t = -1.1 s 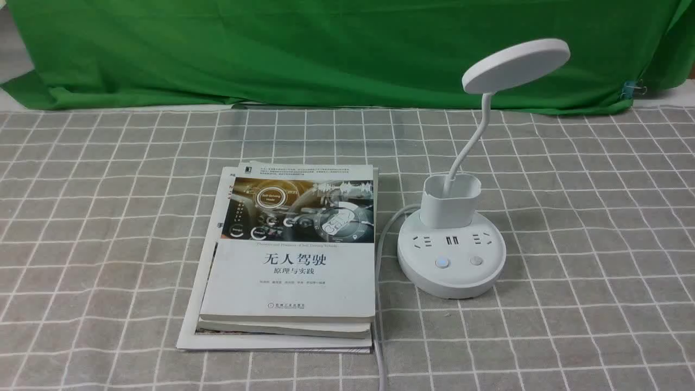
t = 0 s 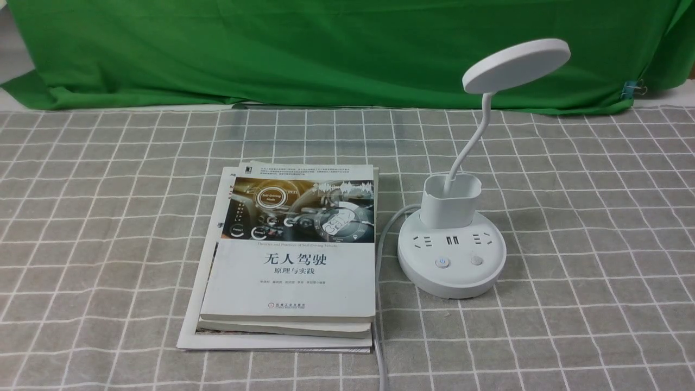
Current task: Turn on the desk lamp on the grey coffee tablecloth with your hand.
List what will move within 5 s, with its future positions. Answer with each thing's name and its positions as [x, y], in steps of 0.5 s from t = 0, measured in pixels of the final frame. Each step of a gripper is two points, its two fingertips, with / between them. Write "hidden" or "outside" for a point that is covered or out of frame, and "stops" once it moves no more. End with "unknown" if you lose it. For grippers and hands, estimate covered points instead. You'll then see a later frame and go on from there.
robot's right gripper: outside outside outside [540, 251]/[542, 250] [484, 251]/[486, 250] [480, 243]/[482, 242] [476, 253]/[478, 252] [499, 241]/[501, 240] [588, 269]/[591, 268] outside outside

